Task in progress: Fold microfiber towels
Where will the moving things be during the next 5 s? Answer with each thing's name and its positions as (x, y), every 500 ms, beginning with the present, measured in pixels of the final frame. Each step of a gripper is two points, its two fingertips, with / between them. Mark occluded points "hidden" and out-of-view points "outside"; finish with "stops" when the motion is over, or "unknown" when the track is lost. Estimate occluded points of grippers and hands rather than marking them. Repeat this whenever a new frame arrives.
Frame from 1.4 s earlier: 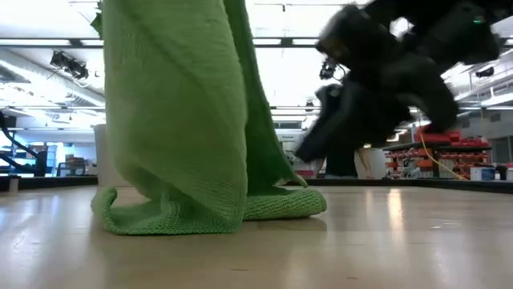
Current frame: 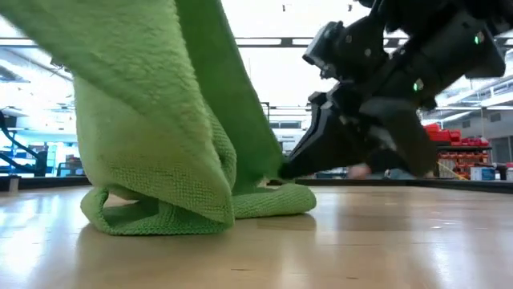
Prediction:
green microfiber towel: (164, 116) (184, 140) (204, 165) (224, 189) (219, 181) (227, 135) (242, 87) (245, 142) (277, 192) (281, 178) (284, 176)
robot's left gripper: outside outside (212, 74)/(216, 33) (235, 151)/(237, 130) (190, 145)/(188, 140) outside outside (49, 132)/(48, 132) (46, 196)/(46, 196) outside outside
robot's right gripper: (285, 175)/(284, 174) (370, 131)/(370, 131) (394, 144)/(394, 144) (400, 146)/(400, 146) (416, 152)/(416, 152) (423, 104)/(423, 104) outside (478, 89)/(478, 89) (479, 132)/(479, 132) (484, 127)/(483, 127) outside

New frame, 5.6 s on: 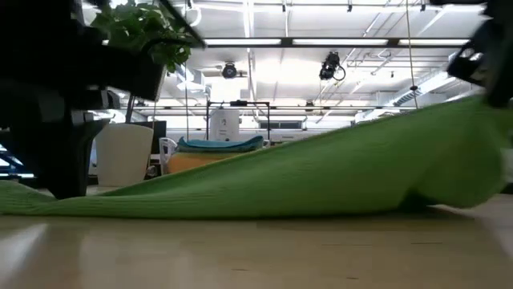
green microfiber towel: (305, 172) (281, 184) (289, 221) stops
robot's left gripper: (56, 211)/(56, 211) outside (38, 72)/outside (134, 96)/(146, 99) (79, 99)/(91, 87) (38, 107)/(51, 97) outside/(17, 91) outside outside outside outside
robot's right gripper: outside (409, 36)/(409, 37) outside (351, 102)/(352, 115) (212, 90)/(216, 100) (158, 158)/(161, 157) (155, 176)/(154, 171) (151, 174)/(151, 170) (149, 172)/(149, 167) (156, 187)/(155, 183) (150, 185)/(151, 180)

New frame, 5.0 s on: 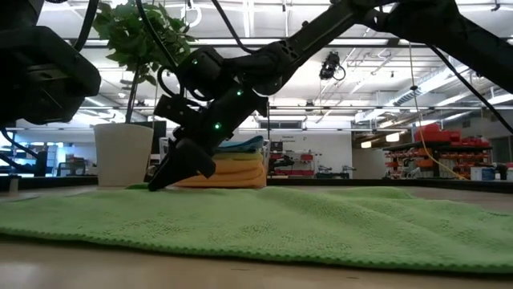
green microfiber towel: (289, 221) (283, 217) (278, 214) (273, 210) (273, 210) (271, 210) (268, 209) (251, 206) (201, 198) (222, 200) (244, 202)
robot's left gripper: outside outside outside (47, 130)/(56, 129) (39, 183)/(81, 183) (31, 199)/(67, 200) (26, 198)/(45, 199) (42, 196)/(43, 196) (67, 119)/(67, 119) (153, 116)/(153, 116) (198, 168)/(199, 168)
robot's right gripper: (150, 185)/(151, 180) (153, 183)/(153, 182) (180, 146)/(180, 146) (206, 138)/(206, 138) (206, 142)/(206, 142) (212, 145)/(212, 145) (214, 146)/(214, 146) (215, 146)/(215, 146) (240, 145)/(240, 145) (343, 126)/(343, 126) (402, 185)/(402, 185)

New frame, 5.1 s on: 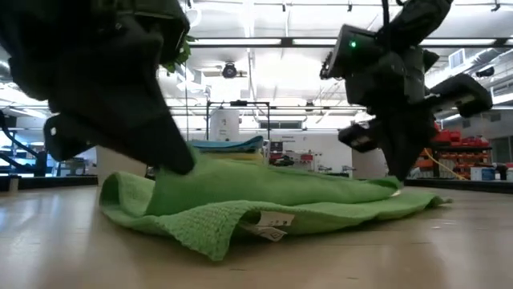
green microfiber towel: (248, 202) (248, 193) (248, 189) (260, 203) (269, 214) (270, 214) (277, 217) (277, 217) (277, 210) (273, 212) (268, 216)
robot's left gripper: (192, 169)/(193, 169) (183, 138)/(183, 137) (172, 125)/(172, 124) (172, 206)/(175, 198) (147, 221)/(149, 210) (205, 134)/(217, 99) (224, 231)/(226, 229) (224, 231)/(225, 230) (264, 139)/(266, 137) (211, 214)/(213, 212) (233, 142)/(234, 141)
robot's right gripper: (402, 179)/(402, 179) (428, 151)/(427, 151) (443, 187)/(443, 187) (460, 186)/(459, 186) (468, 187)/(468, 187) (468, 187)/(467, 188) (480, 158)/(460, 164) (420, 149)/(418, 150) (462, 208)/(461, 208) (422, 207)/(421, 207) (400, 130)/(400, 130)

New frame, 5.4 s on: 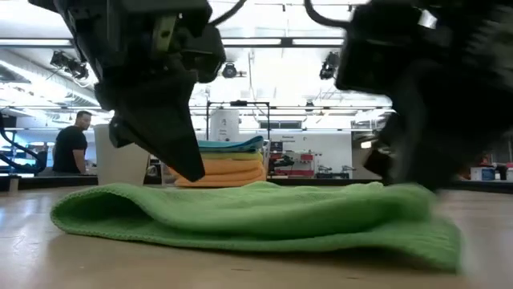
green microfiber towel: (265, 219) (291, 223) (310, 224) (321, 225) (321, 225) (321, 225) (321, 225) (321, 225) (321, 225) (324, 229) (327, 230)
robot's left gripper: (202, 176)/(202, 176) (201, 189)/(202, 188) (242, 104)/(242, 104) (182, 122)/(144, 120) (204, 159)/(140, 180) (198, 164)/(138, 184) (140, 169)/(31, 204) (159, 200)/(29, 251) (204, 162)/(90, 220) (191, 209)/(89, 255) (166, 220)/(77, 257)
robot's right gripper: (394, 193)/(394, 194) (498, 218)/(497, 218) (435, 56)/(435, 57) outside outside/(500, 86) outside/(500, 85) outside/(484, 68) outside outside outside outside

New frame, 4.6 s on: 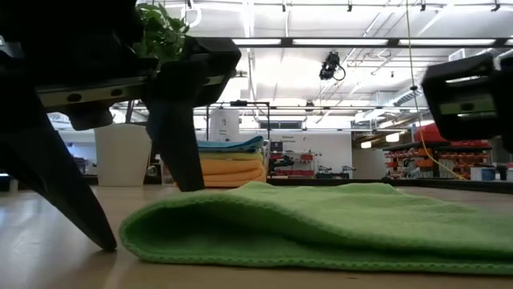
green microfiber towel: (325, 230) (327, 230) (328, 233) (329, 234) (329, 234) (329, 234) (329, 234) (329, 234) (338, 235) (336, 236) (334, 237)
robot's left gripper: (185, 211)/(84, 256) (163, 222)/(77, 257) (108, 246)/(95, 250) (57, 200)/outside (182, 151)/(62, 208) (204, 153)/(100, 202) (201, 207)/(91, 273) (204, 213)/(137, 256) (176, 229)/(165, 236) (136, 236)/(49, 274) (121, 224)/outside

